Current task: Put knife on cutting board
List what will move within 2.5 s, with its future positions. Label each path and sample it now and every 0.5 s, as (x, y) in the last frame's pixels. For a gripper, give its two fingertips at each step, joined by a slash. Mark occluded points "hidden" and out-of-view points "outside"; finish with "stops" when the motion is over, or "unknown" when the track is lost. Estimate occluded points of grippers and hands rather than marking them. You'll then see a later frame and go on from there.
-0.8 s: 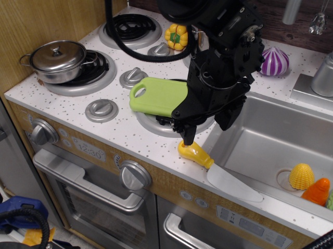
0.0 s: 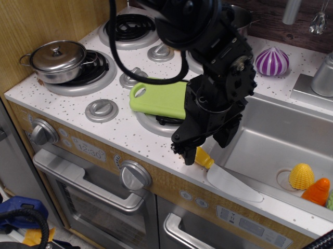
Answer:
toy knife with yellow handle: (219, 174) (219, 174) (214, 180) (206, 151) (197, 122) (190, 99)
black robot gripper: (189, 164)/(224, 147) (186, 167)/(218, 151) (191, 167)/(210, 156) (186, 138)/(206, 130) (182, 109)/(202, 103) (178, 86)/(199, 82)

